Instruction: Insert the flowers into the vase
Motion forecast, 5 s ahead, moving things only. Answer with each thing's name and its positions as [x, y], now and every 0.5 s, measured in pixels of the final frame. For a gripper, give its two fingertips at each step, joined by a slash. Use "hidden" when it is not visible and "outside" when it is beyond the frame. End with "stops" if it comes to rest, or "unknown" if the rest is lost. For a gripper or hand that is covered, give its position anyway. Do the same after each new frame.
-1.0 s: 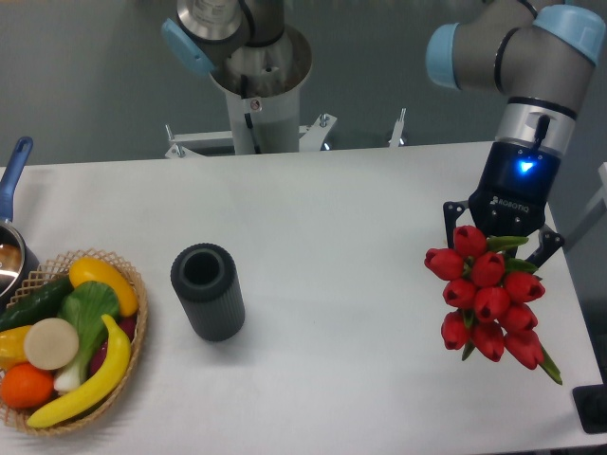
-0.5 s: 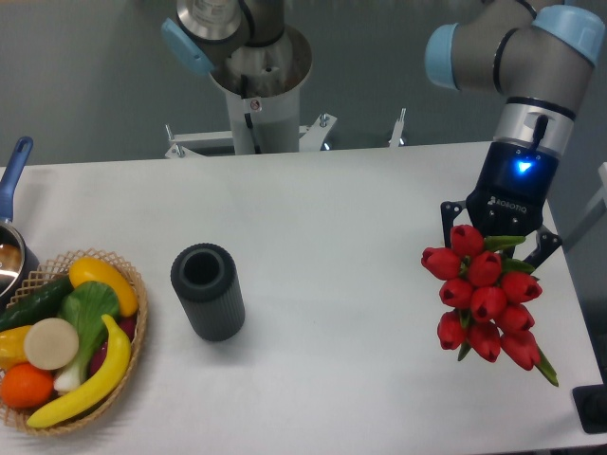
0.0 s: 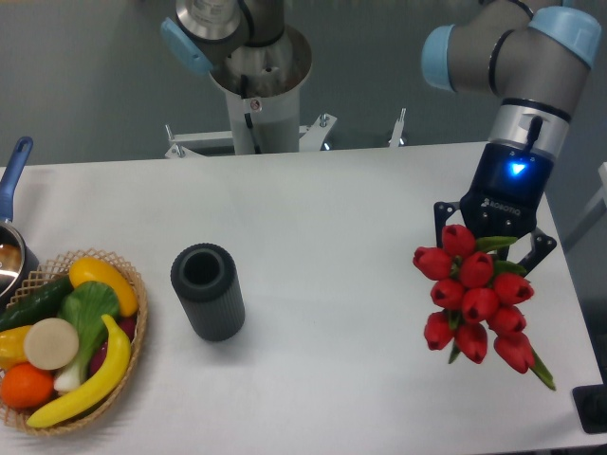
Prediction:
red tulip bouquet: [478, 297] [398, 260] [264, 206] [184, 188] [168, 197] [169, 213] [178, 231] [190, 247] [199, 255] [204, 257] [206, 256]
gripper: [483, 304]/[451, 293] [405, 291]/[373, 270] [266, 248]/[244, 221] [174, 223]/[158, 194] [166, 232]/[151, 203] [168, 243]/[154, 216] [175, 258]/[160, 230] [190, 278]/[175, 252] [197, 282]/[181, 256] [214, 291]/[183, 242] [224, 291]/[191, 243]

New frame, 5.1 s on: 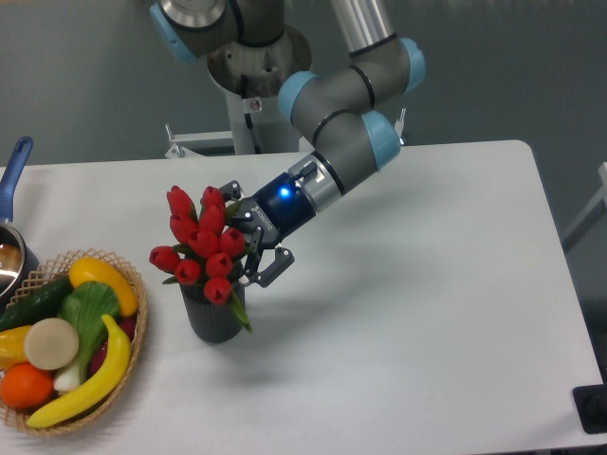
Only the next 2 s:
red tulip bouquet: [206, 256] [190, 250] [177, 248] stops
gripper: [224, 289]/[191, 242] [225, 280]/[192, 236] [237, 275]/[201, 234] [379, 244]/[330, 222] [504, 175]/[451, 153]

